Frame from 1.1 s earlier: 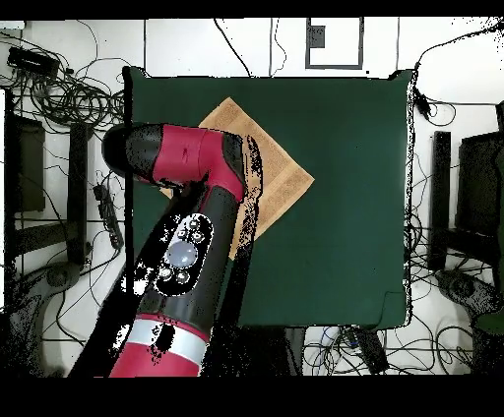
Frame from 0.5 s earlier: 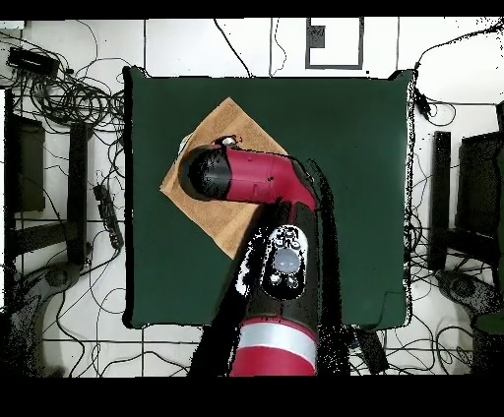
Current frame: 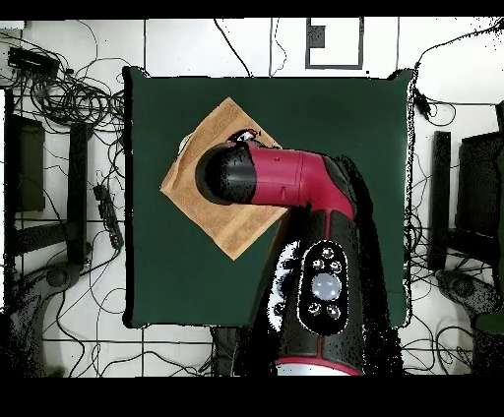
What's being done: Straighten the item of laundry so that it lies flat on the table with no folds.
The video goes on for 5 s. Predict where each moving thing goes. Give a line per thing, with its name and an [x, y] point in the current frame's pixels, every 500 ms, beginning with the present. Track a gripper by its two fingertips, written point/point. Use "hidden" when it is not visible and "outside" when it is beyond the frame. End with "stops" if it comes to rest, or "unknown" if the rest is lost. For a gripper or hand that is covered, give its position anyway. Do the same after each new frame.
tan towel: [234, 180] [234, 180] [234, 180] [234, 180] [234, 180] [234, 180] [234, 180] [234, 180] [230, 179] [224, 175] [224, 175]
gripper: [261, 140]/[272, 155] [230, 136]/[242, 150] [214, 136]/[227, 150] [208, 142]/[220, 155] [205, 163]/[217, 174] [207, 169]/[218, 181] [205, 178]/[216, 189] [194, 187]/[205, 196] [173, 176]/[184, 186] [167, 165]/[178, 174] [175, 158]/[186, 168]

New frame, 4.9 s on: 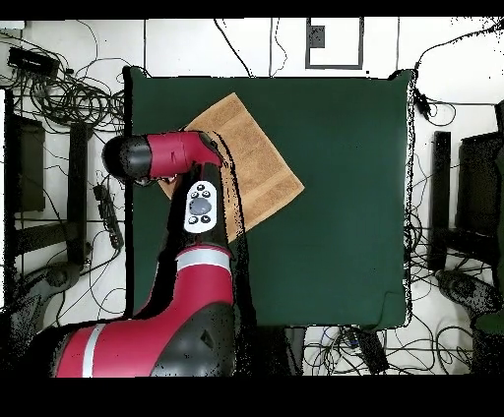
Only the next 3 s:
gripper: [173, 159]/[184, 170] [206, 139]/[216, 151] [254, 130]/[265, 145] [297, 120]/[307, 137] [301, 111]/[313, 128] [294, 111]/[306, 128] [287, 119]/[299, 135]

